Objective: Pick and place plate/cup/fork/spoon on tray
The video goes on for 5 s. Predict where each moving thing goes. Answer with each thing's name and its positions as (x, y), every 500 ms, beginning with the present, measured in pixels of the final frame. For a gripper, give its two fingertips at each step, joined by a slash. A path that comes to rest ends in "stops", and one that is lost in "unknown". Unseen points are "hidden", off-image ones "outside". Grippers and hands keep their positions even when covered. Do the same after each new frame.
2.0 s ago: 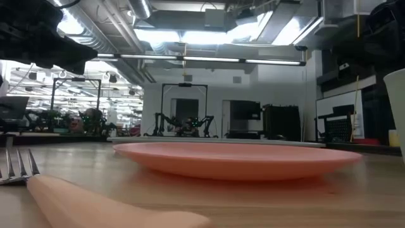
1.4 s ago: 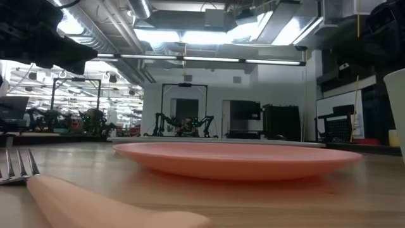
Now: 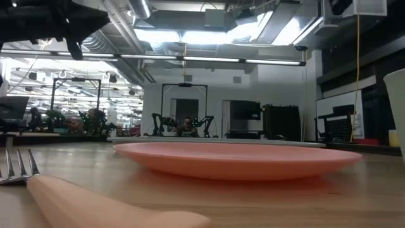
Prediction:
pale green cup: (397, 111) (397, 111) (397, 111) (396, 107) (390, 88) (385, 70) (259, 40) (247, 107) (256, 125) (262, 125) (265, 126)
robot's left gripper: (110, 20)/(109, 16) (113, 26)/(112, 23) stops
robot's right gripper: outside (391, 52)/(385, 60) (397, 61)/(389, 69) outside/(400, 79) outside outside (269, 23)/(269, 23) (255, 94)/(255, 94) (264, 112)/(264, 112) (268, 111)/(268, 111) (270, 112)/(271, 112)

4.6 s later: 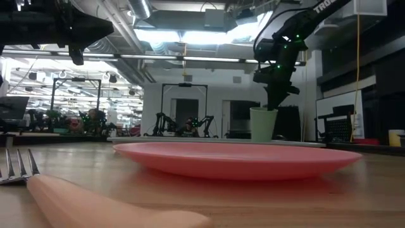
robot's right gripper: (269, 112)/(270, 112) (270, 112)/(271, 112) (270, 112)/(271, 112) (270, 112)/(271, 112) (269, 112)/(271, 112) (267, 109)/(272, 111) (260, 85)/(264, 88) (253, 60)/(253, 64) (277, 71)/(273, 77) (296, 98)/(290, 105) (292, 127)/(295, 134)

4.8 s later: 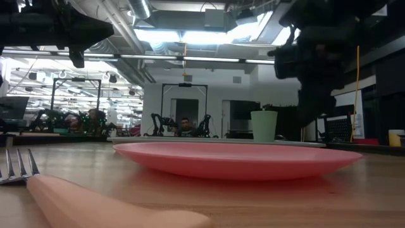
pink plate: (237, 160) (237, 160) (225, 162) (210, 158) (197, 119) (198, 108) (211, 128) (215, 129) (221, 131) stops
robot's right gripper: (297, 120)/(298, 127) (288, 141)/(292, 147) (275, 150)/(280, 157) (267, 148)/(268, 149) (241, 98)/(241, 98) (246, 105)/(246, 105) (249, 115)/(250, 116) (251, 117)/(252, 118) (254, 119)/(255, 119) stops

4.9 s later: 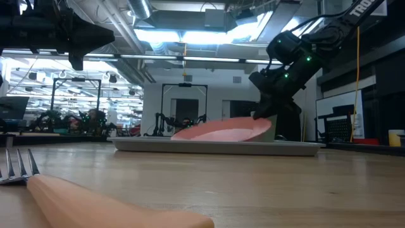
pink plate: (222, 131) (218, 140) stops
robot's left gripper: (114, 38)/(114, 34) (114, 37)/(114, 34) (114, 38)/(114, 34) (114, 37)/(114, 34) (114, 34)/(114, 31) (113, 16)/(111, 11) outside outside outside outside outside
robot's right gripper: (253, 118)/(255, 119) (244, 107)/(249, 112) (252, 65)/(254, 69) (273, 41)/(273, 47) (274, 39)/(273, 45) (276, 45)/(275, 50) (281, 57)/(280, 61) (289, 72)/(287, 76) (292, 77)/(291, 81) stops

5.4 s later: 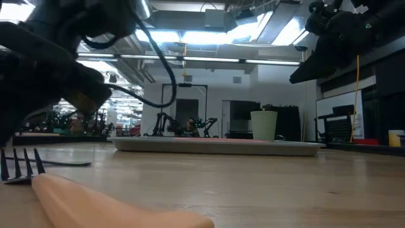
fork with peach handle: (92, 199) (92, 199) (92, 199) (92, 199) (92, 199) (92, 199) (95, 200) (114, 199) (140, 198) (205, 193) (334, 180)
metal spoon: (44, 161) (56, 159) (68, 156) (79, 154) (149, 156) (156, 156) stops
robot's left gripper: outside outside outside (18, 161)/(18, 161) (105, 155)/(105, 155) (55, 78)/(55, 78) outside (105, 195)/(105, 195) (126, 173)/(126, 173) (129, 211)/(129, 211) (233, 168)/(233, 168)
robot's right gripper: (292, 78)/(291, 81) (294, 80)/(293, 83) (296, 82)/(294, 85) (296, 82)/(294, 85) (296, 82)/(294, 85) (296, 82)/(294, 85) (296, 83)/(295, 86) (300, 88)/(298, 90) stops

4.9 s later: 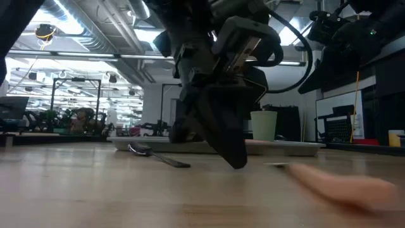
fork with peach handle: (335, 183) (331, 168) (331, 168) (331, 168) (331, 168) (331, 168) (331, 168) (331, 168) (329, 167) (319, 166) (309, 165)
robot's left gripper: (239, 170)/(239, 170) (136, 119)/(136, 119) (96, 67)/(96, 67) (98, 86)/(98, 86) (101, 94)/(101, 94) (108, 89)/(108, 89) (114, 85)/(114, 85) (117, 82)/(117, 82) stops
robot's right gripper: (301, 89)/(299, 92) (301, 89)/(300, 92) (289, 67)/(288, 74) outside/(241, 9) (289, 71)/(282, 85) (366, 131)/(361, 134) (391, 170)/(386, 167) (357, 170)/(355, 167) (321, 167)/(326, 166) (277, 150)/(283, 150) (282, 140)/(287, 140)

